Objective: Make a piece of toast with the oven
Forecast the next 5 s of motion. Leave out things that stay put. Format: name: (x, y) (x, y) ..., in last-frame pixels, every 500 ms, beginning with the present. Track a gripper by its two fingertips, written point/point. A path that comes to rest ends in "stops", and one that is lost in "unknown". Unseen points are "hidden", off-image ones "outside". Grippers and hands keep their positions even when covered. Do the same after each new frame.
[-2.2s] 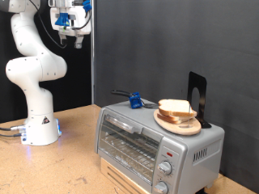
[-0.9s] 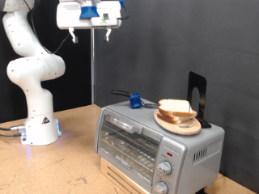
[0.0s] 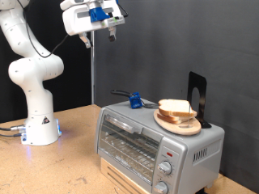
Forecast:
glass toaster oven door: (127, 147) (127, 147) (127, 147) (127, 147) (127, 147) (127, 147) (127, 147) (125, 148) (123, 149) (121, 150) (117, 154)
gripper: (91, 47)/(111, 42) (96, 58)/(117, 50) (103, 82)/(123, 74) (108, 86)/(127, 76) (103, 91)/(121, 79) (98, 110)/(117, 100) (95, 128)/(115, 118) (89, 136)/(110, 127) (83, 138)/(104, 128) (79, 138)/(101, 128) (70, 142)/(94, 132)

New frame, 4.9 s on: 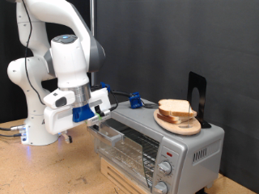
glass toaster oven door: (119, 152) (111, 162) (101, 181) (101, 183) stops
gripper: (71, 141)/(95, 132) (66, 148)/(92, 138) (58, 155)/(85, 146) (42, 149)/(69, 139) (59, 136)/(81, 120) (60, 125)/(82, 108) (81, 113)/(98, 95) (106, 92)/(117, 79) (120, 82)/(125, 71) (128, 70)/(130, 62) (123, 67)/(126, 59)

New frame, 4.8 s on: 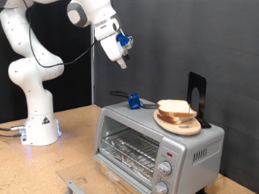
spatula with black handle and blue grip block: (137, 101) (137, 101) (137, 101) (137, 101) (137, 101) (137, 100) (137, 100) (138, 98) (140, 93) (139, 90) (127, 94)
gripper: (125, 67)/(128, 60) (124, 68)/(127, 62) (126, 80)/(128, 73) (129, 94)/(130, 86) (132, 99)/(133, 92) (134, 103)/(135, 95) (134, 103)/(135, 96) (135, 102)/(135, 97) (139, 91)/(139, 86) (134, 93)/(137, 88) (122, 98)/(125, 92)

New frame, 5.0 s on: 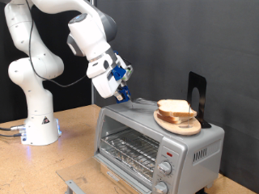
spatula with black handle and blue grip block: (127, 94) (125, 91) (121, 90) (120, 88) (117, 87) (118, 90) (124, 88) (127, 86) (130, 85) (130, 85) (131, 89)
gripper: (122, 98)/(125, 92) (119, 96)/(123, 89) (115, 94)/(119, 88) (113, 92)/(118, 86) (111, 92)/(115, 86) (111, 95)/(116, 88) (119, 92)/(124, 85) (124, 96)/(128, 89) (125, 91)/(129, 84) (124, 87)/(128, 80) (125, 93)/(130, 86)

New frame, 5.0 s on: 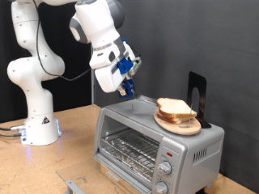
spatula with black handle and blue grip block: (131, 89) (135, 95) (140, 99) (143, 101) (147, 102) (151, 103) (155, 101) (156, 98) (151, 89) (140, 85) (135, 85)
slice of white bread: (175, 108) (175, 109) (176, 109) (178, 109) (180, 108) (182, 108) (182, 106) (183, 101) (176, 92) (163, 88) (158, 88)
gripper: (125, 93)/(130, 86) (129, 100)/(134, 92) (134, 103)/(139, 97) (138, 105)/(142, 99) (141, 107)/(145, 100) (146, 106)/(150, 100) (150, 105)/(154, 98) (151, 102)/(155, 95) (146, 94)/(149, 88) (134, 90)/(138, 83) (129, 89)/(133, 83)

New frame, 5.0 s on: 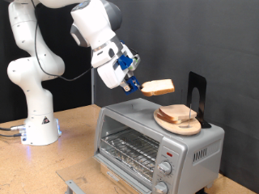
spatula with black handle and blue grip block: (135, 85) (121, 85) (108, 86) (97, 95) (91, 115) (88, 131) (87, 135) (90, 138) (95, 142) (102, 140) (108, 138)
slice of white bread: (158, 88) (143, 89) (129, 90) (117, 100) (111, 123) (108, 140) (109, 144) (113, 147) (119, 149) (126, 147) (131, 145)
gripper: (129, 89)/(133, 83) (109, 90)/(114, 83) (93, 90)/(99, 83) (89, 97)/(95, 89) (81, 121)/(88, 113) (80, 137)/(87, 129) (81, 140)/(87, 132) (83, 141)/(86, 133) (88, 147)/(89, 139) (97, 146)/(97, 139) (106, 142)/(104, 136)

